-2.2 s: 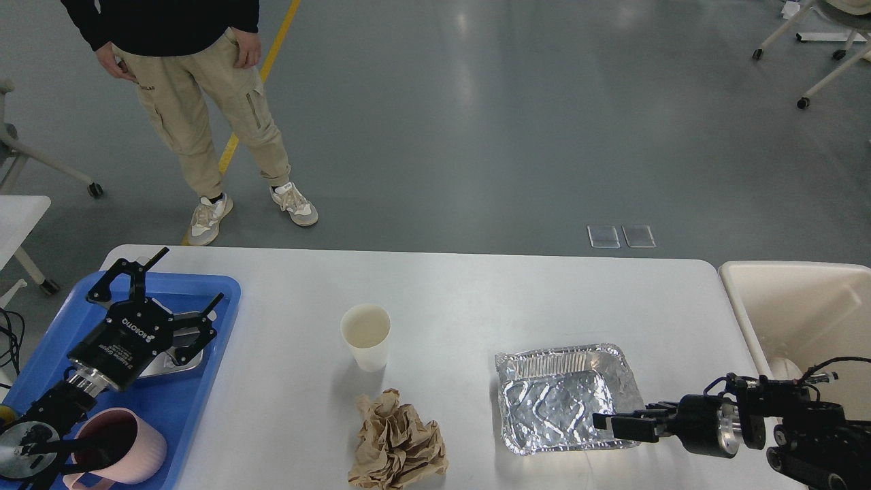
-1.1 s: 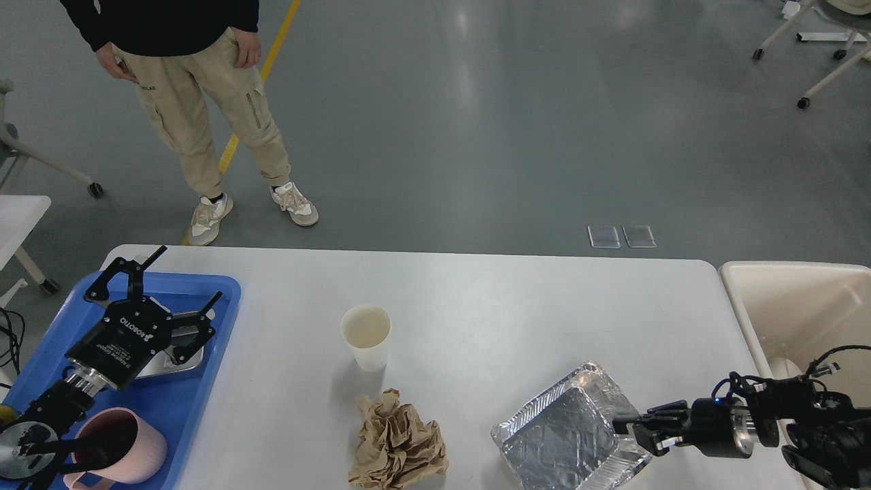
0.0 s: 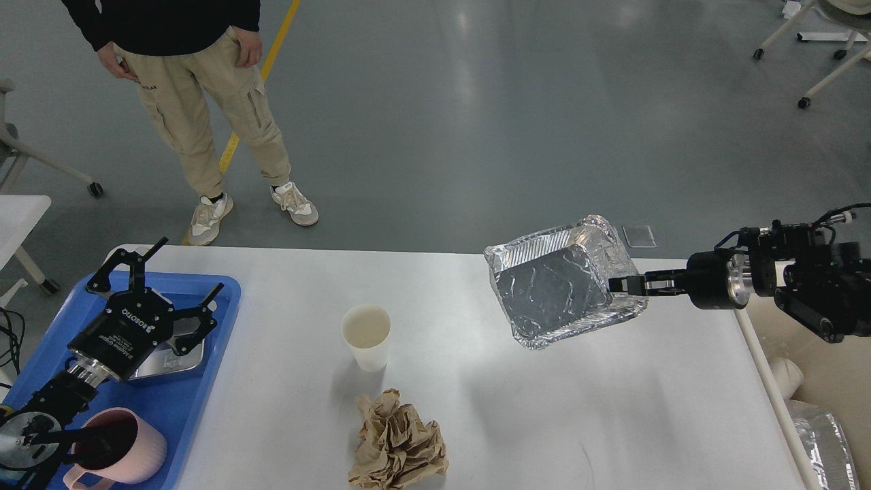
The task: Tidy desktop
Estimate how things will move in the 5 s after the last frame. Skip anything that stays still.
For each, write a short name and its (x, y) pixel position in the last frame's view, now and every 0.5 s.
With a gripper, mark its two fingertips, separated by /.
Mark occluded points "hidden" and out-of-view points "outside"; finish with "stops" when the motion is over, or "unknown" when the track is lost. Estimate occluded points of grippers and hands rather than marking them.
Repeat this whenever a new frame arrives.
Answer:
aluminum foil tray: (565, 280) (581, 286) (582, 292) (549, 266) (514, 263) (490, 267) (479, 267) (477, 265) (469, 263) (468, 264) (477, 263)
robot's left gripper: (175, 240)/(223, 281) (174, 239)/(222, 280) (171, 239)/(220, 280) (175, 237)/(222, 279) (176, 240)/(217, 284) (145, 220)/(178, 271) (83, 218)/(96, 274) (31, 205)/(22, 262) (8, 224)/outside (15, 225)/outside (97, 270)/(46, 289)
robot's right gripper: (606, 285)/(606, 285) (622, 290)/(622, 290) (633, 307)/(633, 307) (598, 282)/(598, 282) (551, 283)/(551, 283) (539, 284)/(539, 284) (523, 284)/(523, 284) (526, 281)/(526, 281) (515, 280)/(515, 280) (512, 282)/(512, 282) (527, 280)/(527, 280)

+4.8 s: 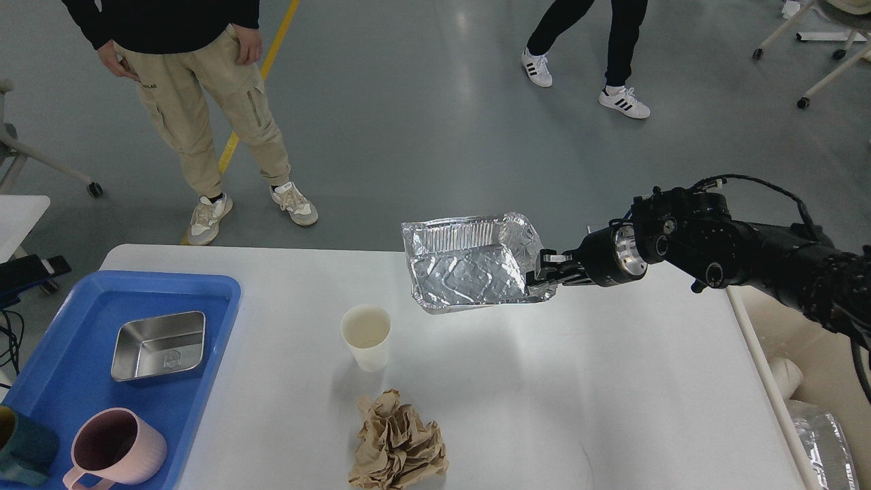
aluminum foil tray: (476, 263) (478, 264) (477, 261) (472, 256) (475, 256) (480, 250) (478, 247) (487, 241) (488, 241) (489, 241) (490, 249)
white paper cup: (366, 336) (366, 336) (366, 336) (366, 336) (366, 336) (366, 336) (366, 337) (368, 353) (358, 353) (329, 354) (290, 277)
robot's left gripper: (57, 257)/(11, 290) (158, 239)/(106, 244) (245, 246)/(201, 244) (297, 278)/(259, 266) (328, 303)/(293, 284) (349, 317)/(315, 295) (362, 327)/(329, 305) (356, 350)/(352, 347) (354, 345)/(354, 345) (316, 342)/(316, 342) (265, 265)/(265, 264)
robot's right gripper: (522, 280)/(522, 280) (526, 281)/(526, 281) (524, 276)/(524, 276) (520, 273)/(520, 273) (523, 273)/(523, 273) (527, 268)/(527, 268) (526, 266)/(526, 266) (533, 261)/(533, 261) (534, 262)/(534, 262) (533, 261)/(533, 261) (536, 270)/(536, 270)

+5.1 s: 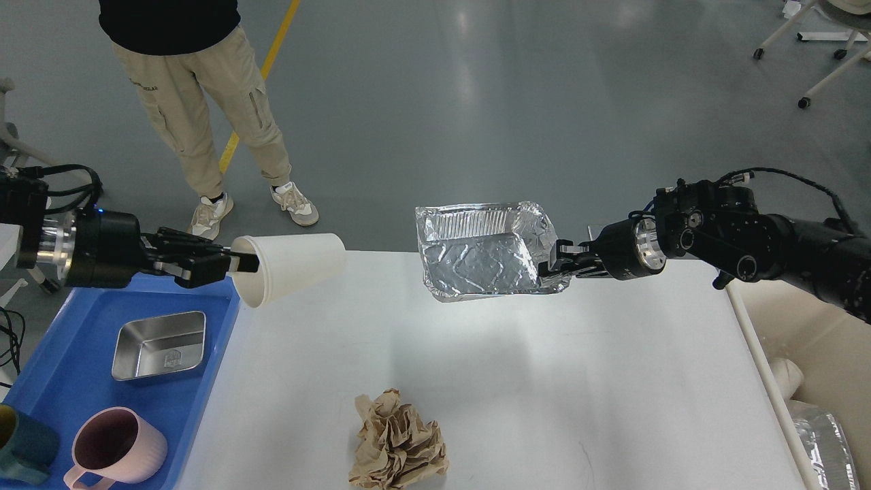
aluminum foil tray: (490, 250) (484, 248) (477, 242) (473, 238) (472, 235) (478, 235) (477, 237) (479, 240) (481, 241) (483, 243) (486, 248)
white paper cup: (284, 267) (308, 157) (381, 151) (461, 195) (468, 212) (485, 211) (511, 229) (520, 230) (523, 232) (523, 236) (526, 240)
robot's left gripper: (261, 246)/(260, 245) (292, 145)/(291, 144) (376, 152)/(374, 151) (443, 185)/(441, 182) (468, 198)/(457, 186) (471, 174)/(441, 149) (476, 157)/(440, 131) (395, 92)/(351, 87) (249, 191)/(206, 204) (218, 278)/(183, 303) (93, 370)/(47, 412)
robot's right gripper: (536, 270)/(536, 270) (531, 267)/(531, 267) (523, 255)/(523, 255) (520, 255)/(520, 255) (520, 253)/(520, 253) (525, 253)/(525, 253) (525, 253)/(525, 253) (527, 256)/(527, 256) (529, 257)/(529, 257) (533, 260)/(533, 260) (533, 264)/(533, 264)

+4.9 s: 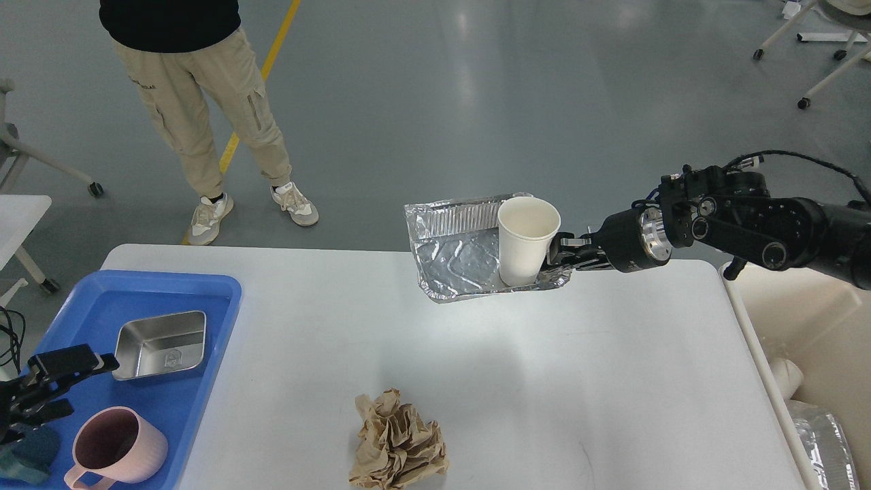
crumpled brown paper: (396, 444) (396, 444) (396, 444) (396, 444) (396, 444) (396, 444) (402, 448) (392, 449) (367, 430) (347, 399) (293, 309)
robot's left gripper: (118, 359)/(76, 400) (29, 346)/outside (88, 312)/(32, 341) (224, 291)/(173, 288) (360, 336)/(324, 298) (389, 418)/(363, 370) (400, 442)/(377, 398) (371, 426)/(371, 426) (357, 421)/(357, 421) (330, 392)/(330, 392) (272, 295)/(272, 295)

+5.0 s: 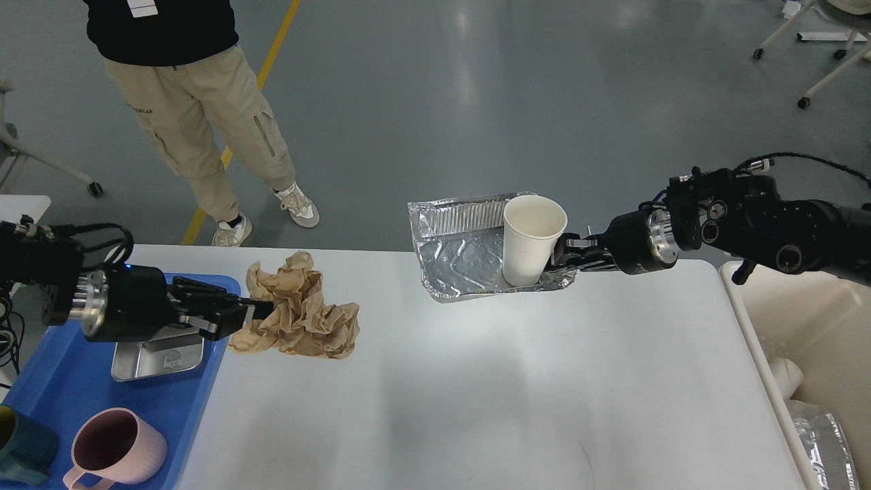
white paper cup: (532, 238) (531, 237) (529, 236) (524, 231) (522, 229) (523, 227) (527, 225) (538, 217) (547, 211) stops
crumpled brown paper: (295, 312) (245, 259) (216, 209) (301, 171) (400, 171) (442, 189) (453, 207) (466, 226) (478, 237) (484, 239) (487, 241)
robot's left gripper: (274, 301)/(274, 301) (219, 253)/(219, 253) (192, 201)/(191, 201) (264, 147)/(264, 147) (389, 159)/(388, 159) (427, 186)/(426, 185) (457, 192)/(427, 176) (463, 163)/(423, 147) (379, 120)/(340, 116) (259, 107)/(248, 144) (158, 120)/(197, 170)

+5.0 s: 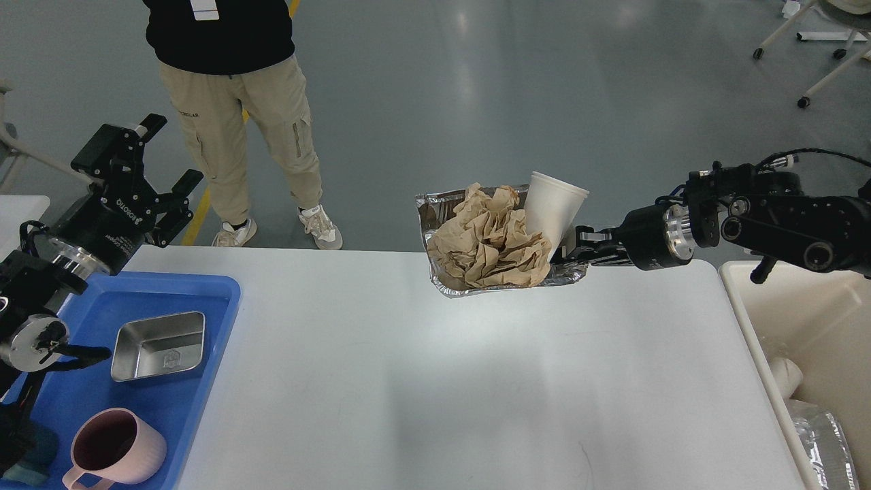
aluminum foil tray: (499, 240) (501, 242) (509, 242) (516, 239) (543, 236) (598, 237) (705, 252) (825, 295) (866, 330) (870, 337) (849, 395)
white paper cup: (553, 215) (553, 219) (559, 218) (564, 215) (590, 214) (645, 220) (764, 243) hidden hidden hidden hidden
crumpled brown paper: (487, 241) (490, 244) (497, 242) (503, 239) (529, 234) (582, 233) (692, 241) (825, 282) (866, 316) (869, 329) (840, 387)
robot's left gripper: (162, 119)/(197, 169) (103, 126)/(167, 173) (87, 150)/(155, 192) (86, 190)/(154, 223) (119, 206)/(179, 242) (123, 207)/(184, 241) (129, 202)/(189, 237) stops
robot's right gripper: (547, 257)/(547, 257) (549, 262)/(549, 262) (554, 259)/(554, 259) (560, 258)/(560, 258) (578, 253)/(578, 253) (634, 265)/(634, 265) (744, 289)/(744, 289) (870, 355)/(870, 355) outside outside outside

